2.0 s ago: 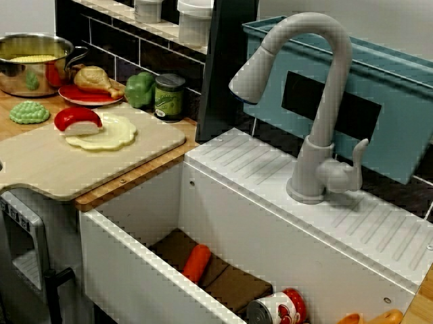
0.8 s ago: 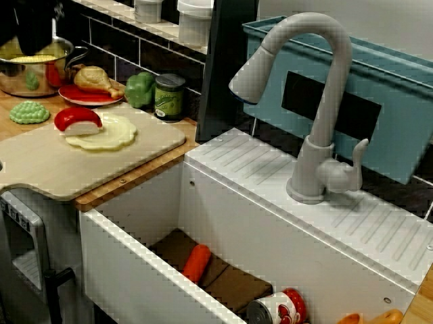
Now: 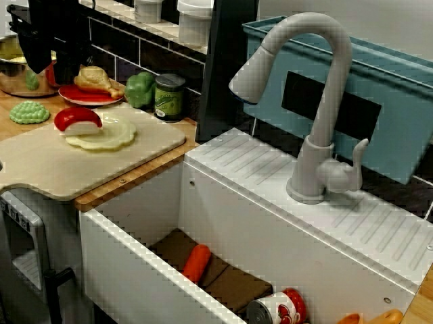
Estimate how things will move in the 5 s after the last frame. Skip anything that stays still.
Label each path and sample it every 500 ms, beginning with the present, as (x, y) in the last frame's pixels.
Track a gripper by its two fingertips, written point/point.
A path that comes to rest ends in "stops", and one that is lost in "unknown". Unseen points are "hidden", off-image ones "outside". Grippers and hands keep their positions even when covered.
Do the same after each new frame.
black robot gripper: (38, 71)/(67, 82) (48, 71)/(70, 83) (59, 70)/(73, 83) (58, 78)/(76, 91) (56, 86)/(79, 100) (55, 92)/(81, 108) (54, 98)/(80, 114) (54, 106)/(82, 121) (56, 105)/(83, 121) (56, 110)/(83, 126) (61, 116)/(85, 130)

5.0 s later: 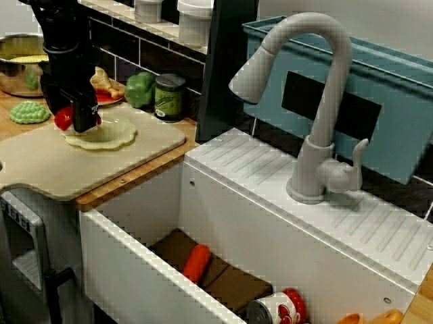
red and white toy sushi: (78, 122) (77, 120) (69, 112) (50, 98) (27, 107) (22, 113) (22, 113) (19, 126) (20, 139) (24, 141) (25, 143)
black robot gripper: (61, 116)/(85, 130) (66, 118)/(82, 129) (58, 111)/(74, 122) (38, 96)/(55, 107) (14, 103)/(31, 115) (7, 111)/(24, 123) (7, 111)/(24, 123) (5, 123)/(22, 135) (5, 135)/(22, 148) (8, 135)/(28, 148) (5, 127)/(33, 142)

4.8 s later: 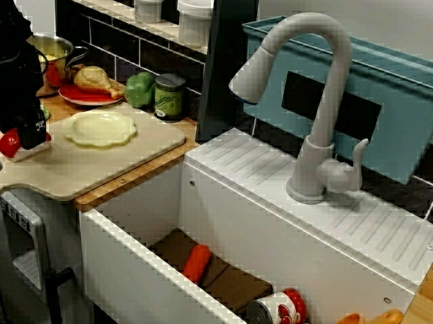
black robot gripper: (5, 132)/(32, 146) (5, 121)/(34, 135) (6, 110)/(36, 123) (8, 94)/(41, 105) (9, 92)/(46, 101) (17, 78)/(57, 85) (11, 68)/(54, 70) (3, 61)/(44, 59) (0, 63)/(31, 61) (0, 72)/(24, 70) (0, 82)/(18, 80)

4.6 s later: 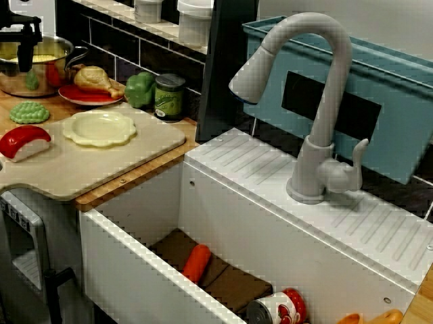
bumpy green toy gourd: (30, 113) (30, 113) (30, 113) (30, 113) (30, 113) (30, 113) (30, 113) (31, 112) (38, 111) (40, 111) (48, 109)
black robot gripper: (0, 74)/(24, 72) (0, 83)/(17, 82) (0, 93)/(10, 92) (0, 103)/(2, 102) (0, 113)/(1, 112) (0, 120)/(1, 119) (0, 115)/(0, 115) (1, 110)/(9, 110) (9, 109)/(19, 109) (8, 112)/(18, 112) (15, 116)/(25, 117)

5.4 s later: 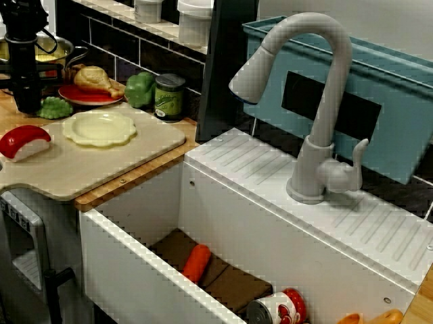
black robot gripper: (22, 112)/(32, 113) (26, 112)/(38, 112) (21, 107)/(43, 105) (8, 95)/(49, 91) (17, 96)/(56, 95) (17, 98)/(53, 99) (17, 99)/(50, 103) (10, 107)/(41, 113) (0, 117)/(26, 128) (0, 120)/(22, 132) (0, 132)/(20, 144)

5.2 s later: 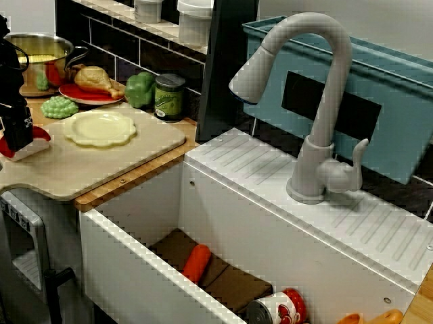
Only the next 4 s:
red and white toy sushi: (25, 143) (24, 143) (20, 141) (30, 122) (47, 110) (76, 107) (85, 112) (87, 124) (87, 124)
black robot gripper: (0, 136)/(19, 148) (0, 137)/(26, 151) (5, 140)/(25, 151) (13, 122)/(35, 131) (29, 111)/(53, 117) (58, 110)/(84, 114) (64, 107)/(93, 112) (58, 106)/(93, 111) (53, 105)/(88, 111)

